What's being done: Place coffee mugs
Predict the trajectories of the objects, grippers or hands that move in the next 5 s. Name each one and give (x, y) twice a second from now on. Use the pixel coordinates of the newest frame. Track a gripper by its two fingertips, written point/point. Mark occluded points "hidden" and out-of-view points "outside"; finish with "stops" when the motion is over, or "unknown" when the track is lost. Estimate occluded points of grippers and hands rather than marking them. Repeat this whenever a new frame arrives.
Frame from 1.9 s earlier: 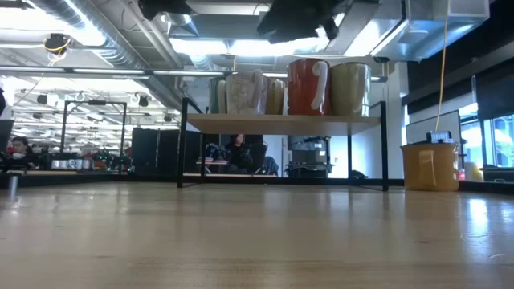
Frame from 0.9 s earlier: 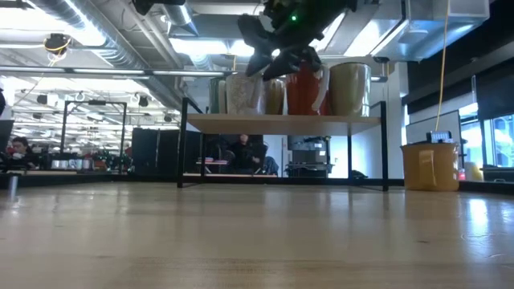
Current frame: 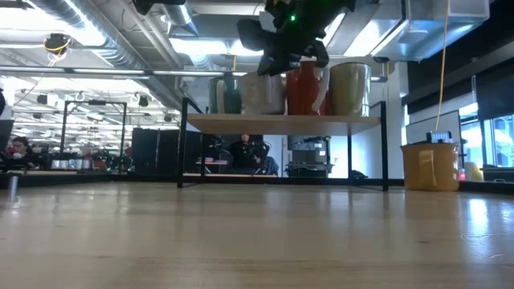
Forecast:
robot's right gripper: (260, 73)/(262, 74) (262, 76)/(267, 77) (260, 77)/(273, 81) (294, 33)/(303, 46) (399, 69)/(412, 73) (433, 130)/(455, 135) (416, 132)/(446, 137) (418, 155)/(442, 159) (419, 161)/(433, 163) (425, 165)/(426, 165) (421, 164)/(421, 164)

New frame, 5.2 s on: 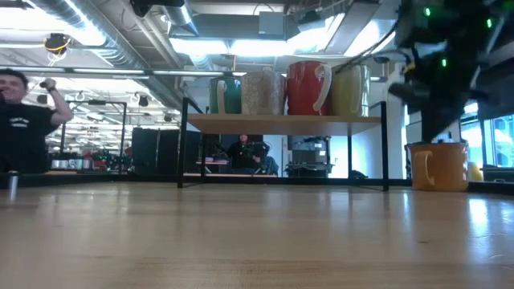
mustard yellow mug: (439, 167) (439, 167) (439, 167) (439, 167) (439, 167) (439, 167) (439, 167) (441, 158) (437, 139) (425, 112) (345, 125)
robot's left gripper: (182, 3)/outside (182, 3)/outside outside outside outside outside outside outside outside outside outside
robot's right gripper: (422, 142)/(423, 142) (441, 120)/(451, 116) (438, 132)/(440, 126) (438, 135)/(438, 130) (449, 132)/(448, 128) (437, 148)/(436, 143) (438, 161)/(437, 157) (439, 159)/(439, 159) (442, 122)/(442, 122) (446, 89)/(446, 89) (363, 120)/(363, 120)

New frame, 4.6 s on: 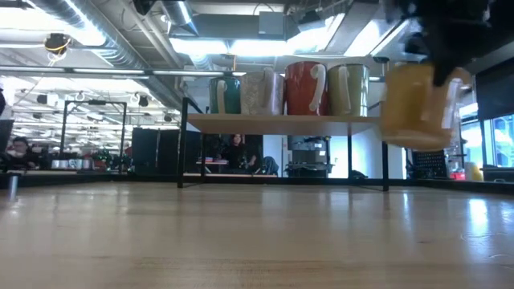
mustard yellow mug: (422, 107) (326, 129) (265, 146) (257, 154) (253, 158) (253, 158) (253, 158) (253, 158) (245, 136) (220, 96) (208, 86)
robot's left gripper: outside (165, 2)/outside outside outside outside outside outside outside outside outside outside
robot's right gripper: (438, 87)/(437, 87) (334, 123)/(334, 123) (284, 134)/(283, 134) (277, 120)/(271, 121) (289, 25)/(290, 42) (286, 133)/(306, 140) (252, 153)/(268, 156) (220, 168)/(233, 171) (214, 155)/(216, 154) (168, 57)/(170, 59) (175, 63)/(177, 64)

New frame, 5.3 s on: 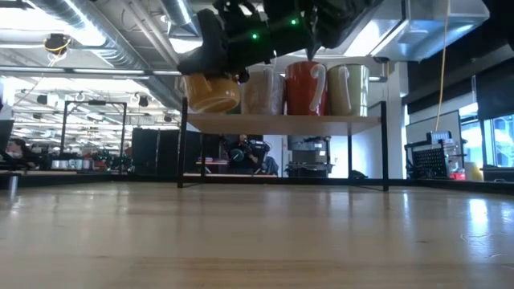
robot's left gripper: outside outside outside outside outside outside outside outside outside outside (135, 9)/(134, 8)
robot's right gripper: (181, 68)/(183, 69) (187, 73)/(188, 74) (188, 73)/(190, 74) (184, 78)/(186, 79) (188, 83)/(192, 84) (185, 86)/(194, 90) (192, 91)/(202, 93) (208, 80)/(216, 82) (224, 45)/(231, 53) outside (332, 2)/(331, 5)

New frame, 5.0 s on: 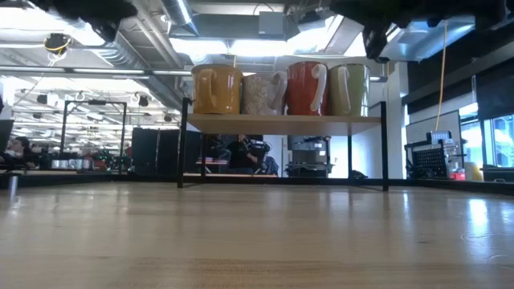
robot's left gripper: (135, 9)/(134, 8) (139, 32)/(137, 31) (114, 28)/(112, 26) (117, 38)/(115, 37) stops
robot's right gripper: (332, 2)/(331, 5) (389, 36)/(387, 38) (411, 38)/(409, 41) (420, 58)/(418, 60) stops

